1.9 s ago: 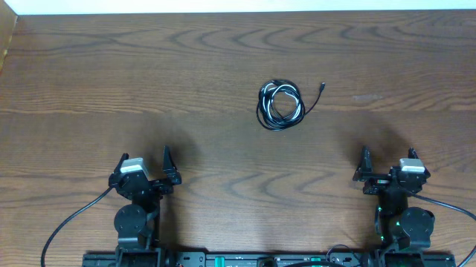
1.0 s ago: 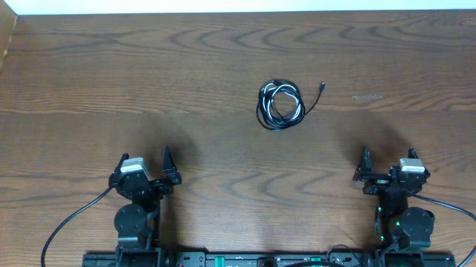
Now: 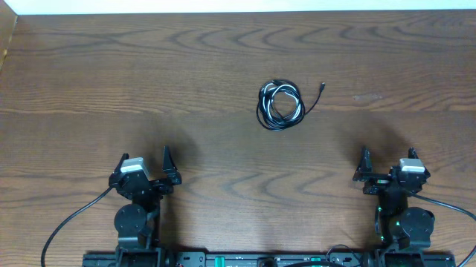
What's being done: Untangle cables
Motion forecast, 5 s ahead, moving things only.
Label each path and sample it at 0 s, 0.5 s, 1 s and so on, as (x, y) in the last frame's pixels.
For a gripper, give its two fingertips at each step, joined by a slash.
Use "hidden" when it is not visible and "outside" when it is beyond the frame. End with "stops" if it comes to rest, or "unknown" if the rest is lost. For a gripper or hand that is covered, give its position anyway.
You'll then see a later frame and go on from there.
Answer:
robot's left gripper: (128, 154)/(166, 148) (128, 154)/(166, 148) (129, 154)/(167, 148) (139, 153)/(179, 155) (129, 167)/(167, 169) (124, 151)/(156, 152) (117, 153)/(165, 155) (119, 157)/(166, 158) (139, 144)/(182, 149) (165, 109)/(204, 121) (218, 88)/(250, 107)
robot's right gripper: (364, 147)/(407, 149) (364, 147)/(407, 149) (364, 147)/(406, 149) (364, 147)/(406, 149) (364, 147)/(406, 149) (363, 146)/(405, 148) (375, 162)/(424, 160) (387, 165)/(443, 162) (378, 125)/(430, 117) (375, 120)/(426, 110) (371, 115)/(420, 111)

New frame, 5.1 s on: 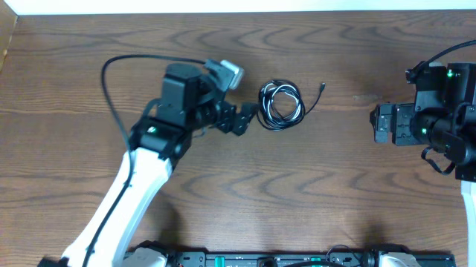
black cable: (283, 105) (283, 105) (283, 105) (283, 105) (283, 105) (283, 105) (285, 108) (275, 113) (264, 118) (257, 121) (256, 121)
white cable: (282, 103) (282, 103) (282, 103) (282, 103) (282, 103) (283, 103) (283, 107) (276, 112) (268, 116) (263, 119) (261, 119)
robot's left gripper: (227, 86)/(258, 106) (245, 81)/(273, 100) (247, 74)/(276, 92) (258, 90)/(286, 106) (258, 97)/(279, 106) (269, 101)/(275, 104) (271, 103)/(273, 104) (268, 70)/(270, 70) (257, 64)/(260, 65) stops
robot's right gripper: (371, 116)/(420, 113) (387, 121)/(438, 125) (383, 121)/(434, 125) (377, 121)/(427, 124) (377, 123)/(426, 126) (376, 124)/(425, 127) (371, 131)/(418, 134) (352, 130)/(392, 133) (321, 132)/(351, 130) (291, 138)/(315, 128) (263, 132)/(282, 121)

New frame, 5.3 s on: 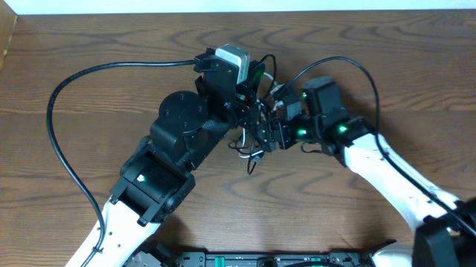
black cable: (255, 121) (251, 119) (254, 119) (277, 106) (271, 105) (259, 107) (249, 109) (250, 115) (251, 121) (253, 122) (255, 122)
white cable: (260, 119) (254, 120) (256, 119) (301, 110) (292, 112) (269, 117) (250, 122) (244, 125) (241, 127) (245, 127) (248, 125)
robot's left gripper: (259, 64)/(262, 66) (259, 66)/(262, 67) (260, 66)/(263, 68) (240, 67)/(242, 67) (145, 59)/(147, 58) (134, 65)/(136, 64) (212, 65)/(214, 65) (249, 62)/(251, 63) (242, 65)/(245, 65) (244, 68)/(247, 68) (247, 70)/(250, 70)
robot's right gripper: (251, 134)/(270, 125) (244, 130)/(263, 122) (251, 125)/(251, 125) (295, 119)/(295, 119) (388, 123)/(388, 123) (398, 126)/(398, 126) (388, 125)/(406, 132) (367, 115)/(397, 119) (301, 104)/(316, 99) (254, 117)/(265, 107) (250, 119)/(258, 112)

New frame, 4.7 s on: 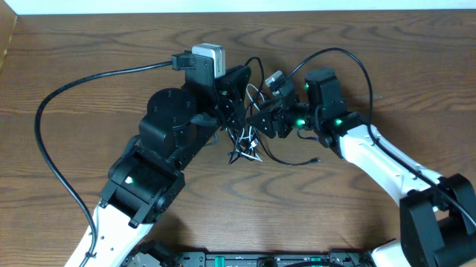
black cable: (254, 123) (255, 121) (256, 119) (292, 128) (342, 141) (347, 139) (347, 139) (347, 139) (333, 134) (266, 109) (202, 92)
white cable: (247, 127) (249, 123) (251, 119) (295, 119) (356, 119) (349, 122) (349, 123) (349, 124) (340, 124) (309, 114) (297, 112)
robot's left gripper: (245, 69)/(248, 69) (247, 70)/(250, 70) (250, 67)/(252, 68) (228, 72)/(239, 72) (269, 91)/(284, 95) (299, 101)/(313, 110) (308, 104)/(321, 114) (321, 121)/(334, 132) (314, 120)/(315, 121) (219, 79)/(220, 79) (155, 67)/(157, 67)
robot's right gripper: (248, 120)/(259, 109) (250, 119)/(258, 112) (254, 102)/(254, 102) (293, 86)/(293, 86) (360, 94)/(360, 94) (354, 97)/(354, 97) (353, 100)/(353, 100) (352, 102)/(352, 102) (353, 110)/(353, 110) (370, 110)/(370, 110) (425, 122)/(425, 122)

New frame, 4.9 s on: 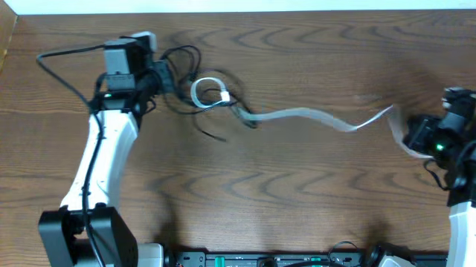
black cable: (204, 92) (193, 90) (225, 97) (244, 98) (245, 95) (244, 92) (237, 92) (238, 91) (188, 96) (190, 100) (210, 101)
white cable: (306, 116) (260, 96) (276, 97) (283, 103) (281, 108) (279, 110) (273, 109) (303, 104) (279, 115) (240, 136) (213, 154)
robot's left gripper: (162, 68)/(164, 67) (159, 66)/(160, 66) (207, 71)/(208, 71) (231, 70)/(232, 71) (233, 64)/(234, 64) (232, 62)/(233, 63) (229, 66)/(231, 67) (210, 64)/(212, 64) (143, 64)/(144, 63) (135, 64)/(137, 64) (212, 58)/(214, 58)
robot's right gripper: (413, 119)/(413, 119) (435, 127)/(435, 127) (381, 117)/(394, 122) (341, 113)/(357, 121) (295, 115)/(310, 121) (278, 126)/(293, 132) (271, 116)/(271, 116) (340, 96)/(340, 96) (429, 113)/(429, 113) (434, 118)/(434, 118) (403, 115)/(403, 115)

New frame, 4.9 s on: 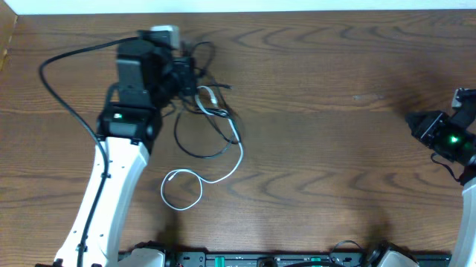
black cable: (205, 102) (231, 100) (257, 98) (257, 93) (253, 88) (251, 86) (249, 85) (250, 86) (252, 95) (266, 103) (258, 106)
white cable: (209, 154) (226, 151) (244, 148) (244, 147) (244, 144) (243, 143) (241, 142) (242, 143) (250, 144) (293, 139) (308, 133)
robot's left gripper: (192, 59)/(194, 59) (257, 60)/(259, 61) (258, 57)/(260, 58) (255, 51)/(256, 51) (254, 49)/(256, 49) (253, 46)/(254, 47) (251, 44)/(253, 45) (251, 44)/(253, 44) (239, 50)/(241, 50) (233, 66)/(234, 66) (203, 69)/(204, 69)
robot's right gripper: (407, 115)/(407, 115) (357, 116)/(363, 118) (306, 122)/(322, 121) (289, 133)/(301, 134) (277, 135)/(289, 135) (275, 139)/(284, 140) (267, 142)/(277, 143) (265, 146)/(276, 147) (274, 145)/(274, 145) (320, 117)/(320, 117) (405, 108)/(405, 108)

